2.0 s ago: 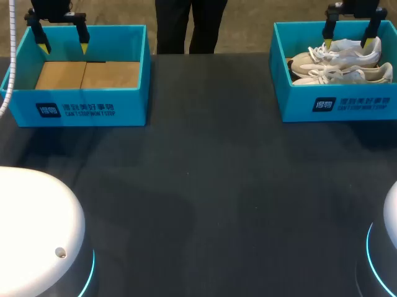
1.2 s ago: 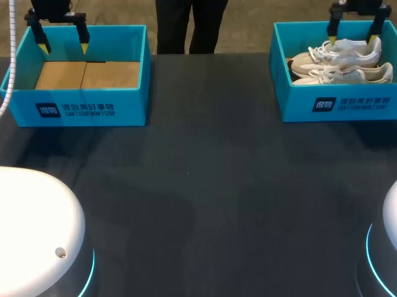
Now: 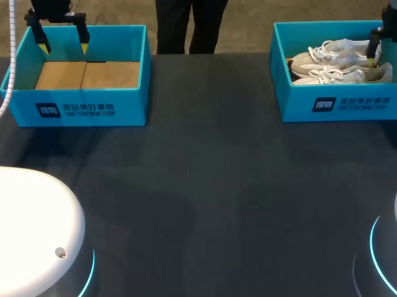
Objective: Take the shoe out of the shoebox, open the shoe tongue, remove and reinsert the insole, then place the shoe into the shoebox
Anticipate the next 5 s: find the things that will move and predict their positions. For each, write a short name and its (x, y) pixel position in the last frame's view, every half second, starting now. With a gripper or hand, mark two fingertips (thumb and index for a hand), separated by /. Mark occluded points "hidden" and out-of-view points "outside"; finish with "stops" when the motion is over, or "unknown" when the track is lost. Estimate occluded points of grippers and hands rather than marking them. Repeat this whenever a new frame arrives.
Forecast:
white sneaker: (342, 83) (342, 83) (342, 83) (342, 83) (342, 81) (342, 75) (343, 65) (345, 48) (345, 31) (330, 38) (309, 52)
robot's right gripper: (371, 64)/outside (378, 70)/outside (376, 77)/(396, 76) (374, 83)/(394, 83) (379, 87)/(390, 87) (383, 85)/(387, 85) (389, 66)/(393, 66) (396, 48)/outside outside (394, 30)/outside (370, 49)/(375, 49)

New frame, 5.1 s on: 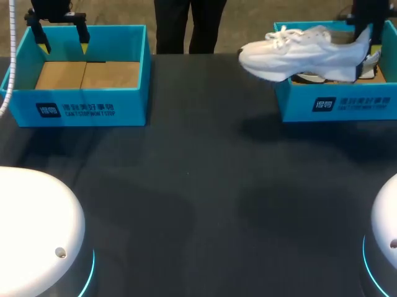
white sneaker: (305, 54) (274, 88) (242, 121) (223, 148) (219, 166) (218, 176) (220, 179) stops
robot's right gripper: (364, 55)/(370, 55) (336, 86)/(341, 86) (308, 120)/(314, 120) (289, 142)/(295, 142) (279, 161)/(284, 161) (277, 177)/(281, 178) (272, 182)/(283, 182) (260, 165)/(294, 161) (262, 148)/(293, 134) (268, 152)/(293, 134) (293, 161)/(305, 137)

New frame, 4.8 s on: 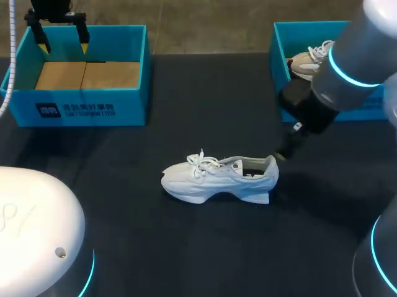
robot's right gripper: (280, 157)/(299, 136) (308, 170)/(309, 143) (314, 172)/(310, 142) (314, 177)/(311, 147) (295, 185)/(295, 156) (276, 184)/(279, 158) (272, 191)/(275, 165) (263, 194)/(266, 169) (253, 196)/(256, 170) stops

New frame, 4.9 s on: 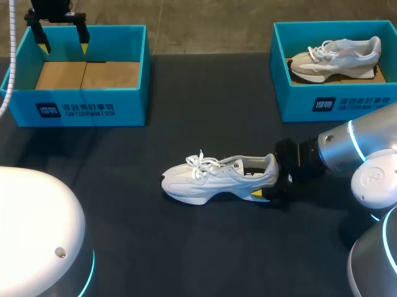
robot's left gripper: (51, 51)/(83, 51) (51, 51)/(83, 51) (60, 56)/(93, 55) (89, 75)/(124, 75) (132, 92)/(166, 92) (169, 119)/(204, 119) (191, 147)/(224, 150) (211, 148)/(243, 155) (219, 151)/(249, 160) (219, 158)/(248, 167) (205, 158)/(237, 165)

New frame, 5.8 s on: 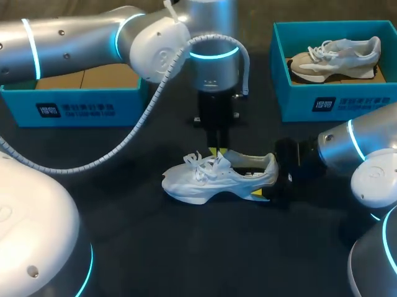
robot's left gripper: (216, 155)/(221, 155) (209, 150)/(210, 150) (185, 151)/(187, 151) (169, 167)/(170, 166) (166, 174)/(171, 174) (157, 161)/(184, 161) (161, 129)/(187, 139) (188, 107)/(199, 121) (215, 125)/(215, 126) (222, 133)/(222, 133) (222, 133)/(222, 133)

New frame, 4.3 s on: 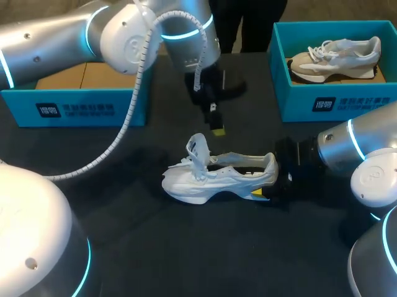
human hand on the left: outside outside outside (159, 9)/(152, 11) (191, 15)/(184, 18) (210, 26)/(202, 31) (204, 40)/(195, 45) (189, 43)/(182, 48) stops
human hand on the right: outside outside outside (304, 10)/(312, 10) (299, 15)/(307, 17) (297, 21)/(304, 24) (298, 23)/(305, 27) (300, 25)/(306, 28) stops
robot's left gripper: (220, 133)/(220, 133) (222, 133)/(222, 133) (226, 139)/(226, 140) (246, 153)/(246, 153) (247, 169)/(247, 169) (245, 177)/(245, 177) (243, 178)/(241, 185) (239, 183)/(238, 186) (239, 184)/(239, 184) (236, 182)/(236, 183) (236, 178)/(236, 179)

